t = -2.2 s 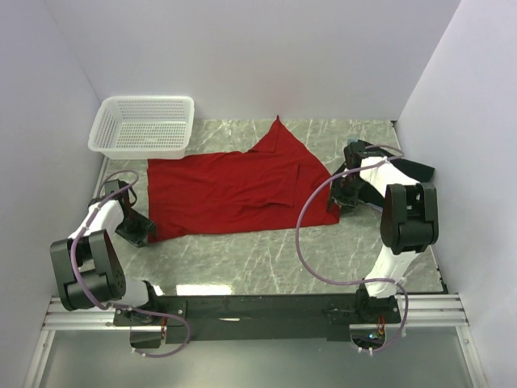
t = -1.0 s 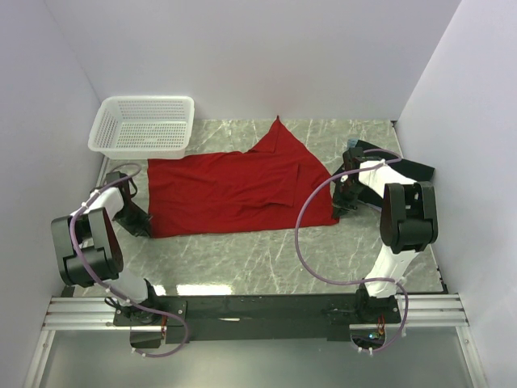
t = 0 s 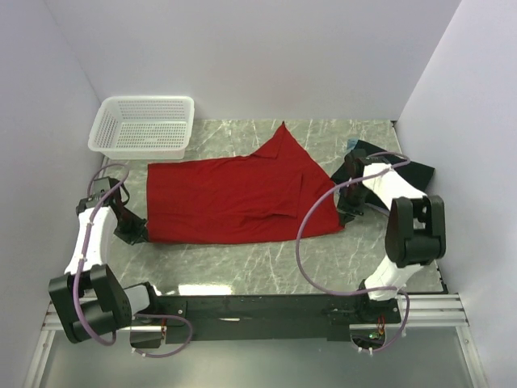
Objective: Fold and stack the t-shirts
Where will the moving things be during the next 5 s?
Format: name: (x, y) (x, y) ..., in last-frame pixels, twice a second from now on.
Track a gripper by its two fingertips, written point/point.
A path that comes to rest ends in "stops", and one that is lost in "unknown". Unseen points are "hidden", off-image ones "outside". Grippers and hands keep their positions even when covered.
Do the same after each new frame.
robot's left gripper: (147, 239)/(147, 239) (136, 255)/(151, 236) (159, 225)/(174, 210) (173, 229)/(188, 215) (174, 232)/(189, 219) (174, 234)/(189, 221) (174, 234)/(189, 221) (176, 234)/(190, 220) (175, 233)/(190, 219) (168, 218)/(184, 204) (170, 229)/(185, 212)
robot's right gripper: (340, 225)/(340, 225) (336, 216)/(351, 219) (297, 219)/(306, 221) (292, 225)/(300, 226) (293, 226)/(295, 227) (286, 206)/(286, 206) (278, 199)/(278, 199) (265, 187)/(265, 187) (256, 187)/(263, 187) (286, 188)/(299, 190) (296, 211)/(308, 213)

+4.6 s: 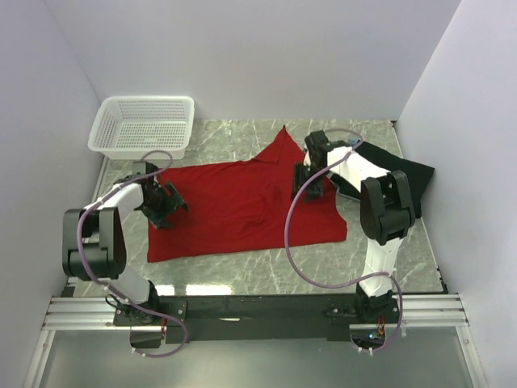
red t-shirt: (245, 207) (243, 209) (243, 217) (249, 232) stops
robot's left gripper: (173, 225)/(189, 211) (168, 232)/(182, 214) (164, 238)/(179, 219) (159, 245)/(176, 226) (151, 216)/(168, 197) (152, 203)/(167, 187) (153, 200)/(167, 184) (152, 199)/(166, 183) (151, 201)/(166, 185) (149, 195)/(160, 184) (152, 184)/(159, 178)
robot's right gripper: (291, 200)/(304, 202) (296, 212)/(308, 215) (299, 230)/(310, 233) (301, 256)/(313, 259) (294, 212)/(307, 214) (298, 169)/(309, 172) (296, 155)/(306, 158) (299, 155)/(308, 157) (300, 158)/(306, 159) (303, 164)/(303, 164) (305, 166)/(305, 166)

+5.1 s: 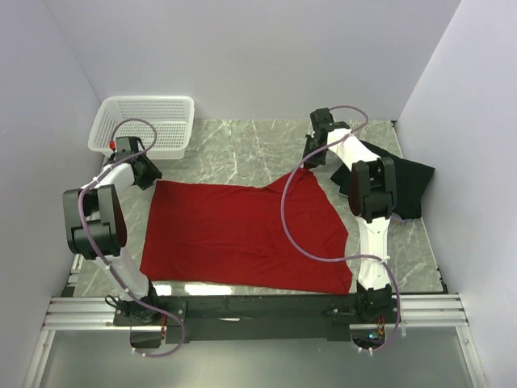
red t-shirt: (250, 234) (250, 234) (250, 234) (250, 234) (250, 234) (250, 234) (250, 234) (250, 234) (250, 233) (249, 238) (247, 245)
robot's left gripper: (153, 183)/(160, 177) (154, 187)/(161, 182) (159, 183)/(164, 179) (161, 178)/(162, 177) (163, 178)/(163, 178) (155, 182)/(163, 176) (156, 186)/(162, 181) (159, 181)/(159, 181) (158, 180)/(158, 180) (152, 184)/(152, 184) (141, 200)/(141, 200)
robot's right gripper: (305, 168)/(305, 168) (307, 171)/(307, 171) (307, 170)/(307, 170) (307, 173)/(307, 173) (306, 173)/(306, 173) (304, 173)/(304, 173) (304, 173)/(304, 173) (304, 174)/(304, 174) (306, 165)/(306, 165) (315, 174)/(315, 174) (321, 207)/(321, 207)

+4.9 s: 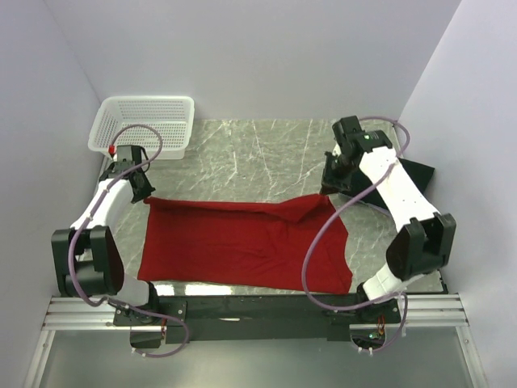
robot's left gripper: (144, 196)/(144, 196) (139, 209)/(139, 209) (133, 217)/(134, 217) (124, 217)/(144, 206) (166, 222)/(184, 211) (167, 225)/(185, 213) (165, 217)/(183, 206) (164, 198)/(183, 187) (164, 215)/(182, 203) (163, 222)/(181, 209) (163, 222)/(181, 209)
robot's right gripper: (321, 195)/(321, 195) (324, 218)/(324, 218) (324, 242)/(324, 242) (318, 254)/(330, 257) (319, 234)/(329, 237) (328, 232)/(335, 234) (326, 211)/(333, 213) (297, 217)/(305, 216) (278, 251)/(284, 248) (281, 254)/(290, 250) (284, 250)/(285, 250)

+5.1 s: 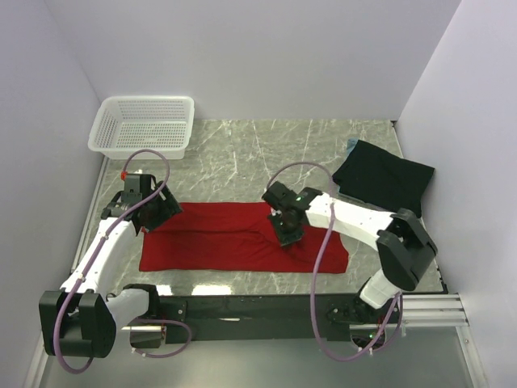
robot's left gripper: (163, 222)/(181, 209) (164, 222)/(182, 209) (169, 229)/(187, 217) (170, 230)/(188, 217) (170, 231)/(188, 219) stops
robot's right gripper: (284, 247)/(284, 247) (298, 217)/(305, 216) (285, 241)/(291, 238) (281, 258)/(286, 255) (290, 244)/(295, 241) (287, 243)/(294, 240) (287, 247)/(296, 244) (289, 250)/(291, 249) (281, 245)/(281, 245) (279, 259)/(280, 259) (285, 252)/(296, 250)

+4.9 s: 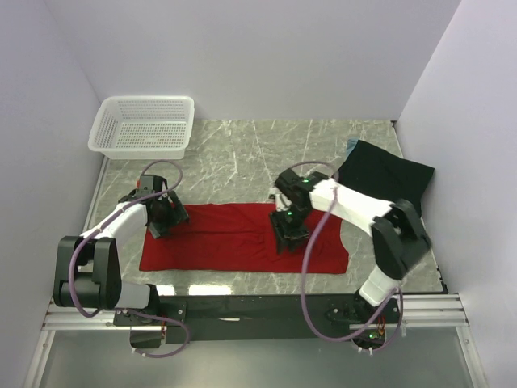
robot's left gripper: (171, 233)/(189, 221) (171, 233)/(189, 222) (171, 233)/(190, 222) (171, 233)/(190, 222) (171, 233)/(190, 222) (170, 227)/(189, 216) (166, 220)/(186, 208) (158, 222)/(176, 208) (158, 222)/(177, 208) (160, 222)/(178, 208) (162, 226)/(180, 212)
robot's right gripper: (278, 254)/(289, 252) (311, 255)/(322, 256) (312, 255)/(318, 255) (320, 252)/(322, 252) (322, 257)/(326, 257) (315, 238)/(328, 238) (269, 256)/(280, 252) (269, 262)/(277, 259) (271, 261)/(273, 260) (267, 263)/(268, 263) (260, 267)/(262, 266)

